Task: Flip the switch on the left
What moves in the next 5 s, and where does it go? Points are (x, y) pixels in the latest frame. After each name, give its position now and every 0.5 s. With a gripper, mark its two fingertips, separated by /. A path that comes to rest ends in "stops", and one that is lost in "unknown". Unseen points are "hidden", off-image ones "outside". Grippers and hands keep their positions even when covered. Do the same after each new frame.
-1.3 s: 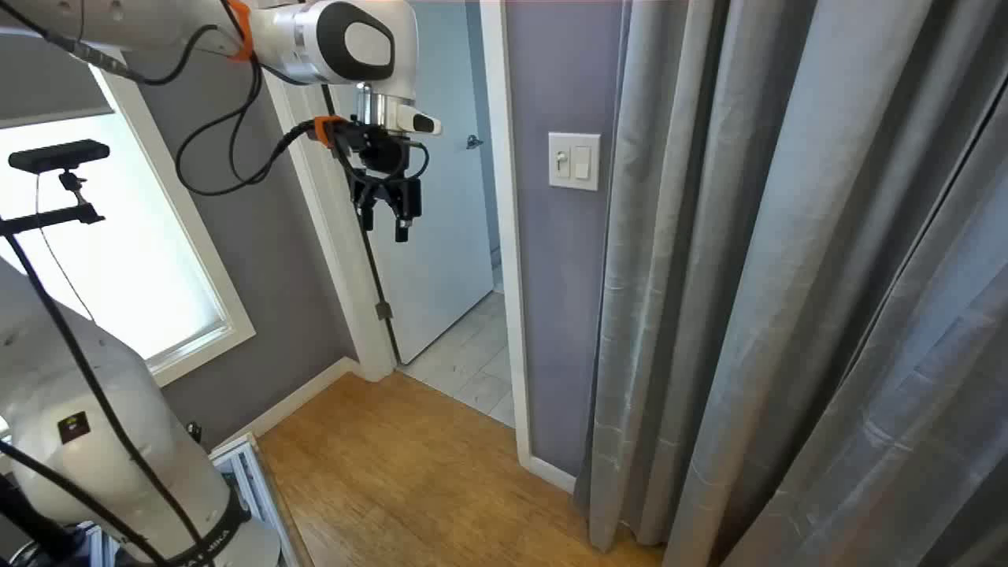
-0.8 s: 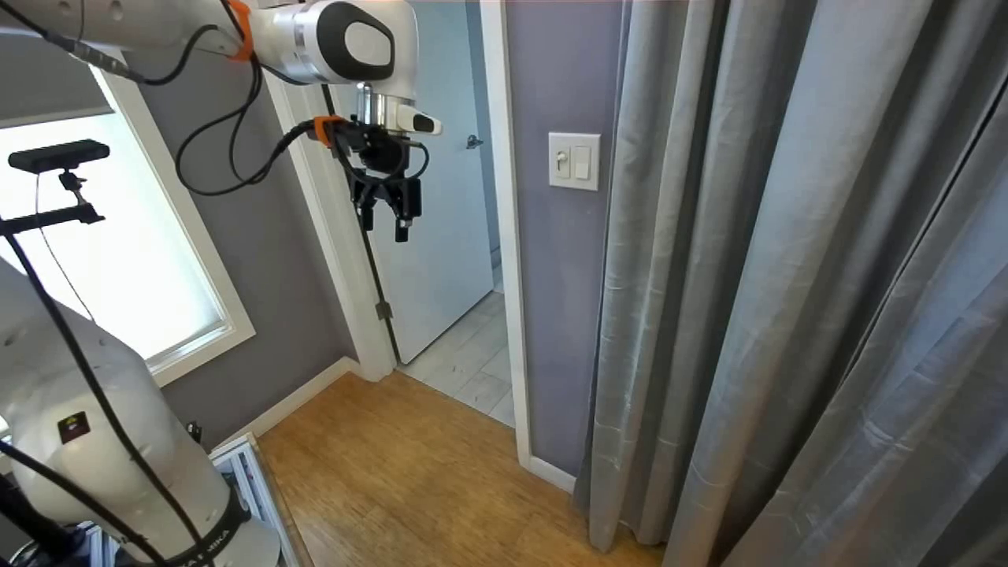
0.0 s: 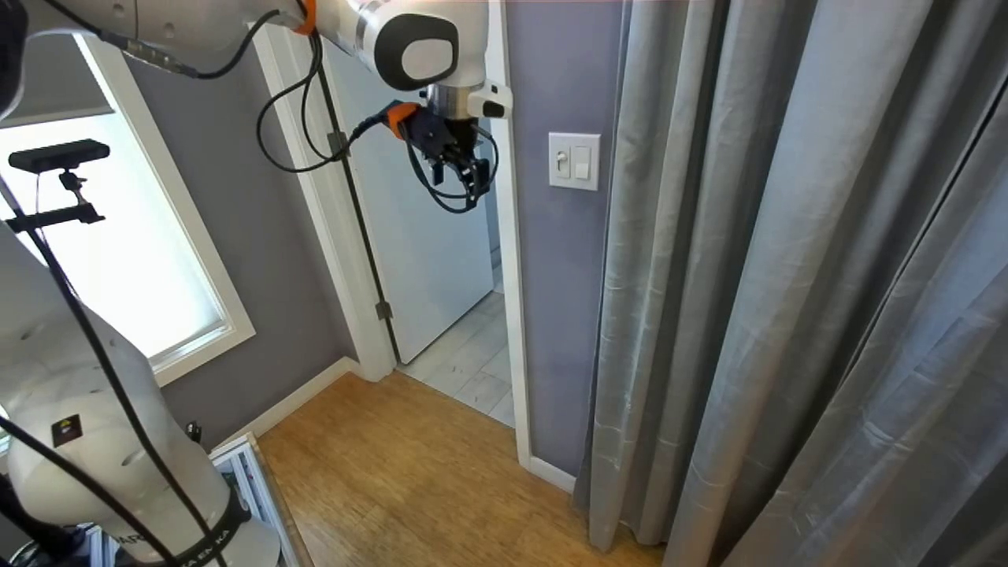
gripper: (471, 208)/(441, 186) (491, 177)/(472, 157) (506, 146)/(503, 142) (528, 151)/(527, 151) (530, 151)/(530, 151) (543, 152)/(543, 152) (552, 155)/(552, 155) stops

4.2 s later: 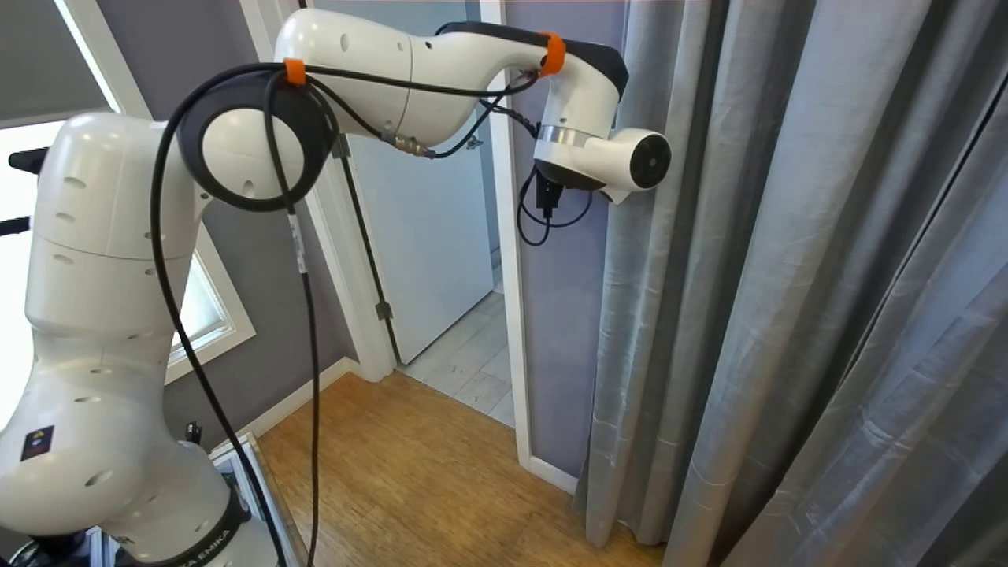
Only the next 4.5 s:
gripper: (556, 158)/(556, 157) (556, 158)/(556, 157) (556, 158)/(556, 158) (556, 158)/(556, 158) (556, 160)/(556, 159) (557, 168)/(557, 168) (553, 165)/(553, 165) (537, 170)/(536, 162) (530, 180)/(520, 150) (511, 169)/(486, 131)

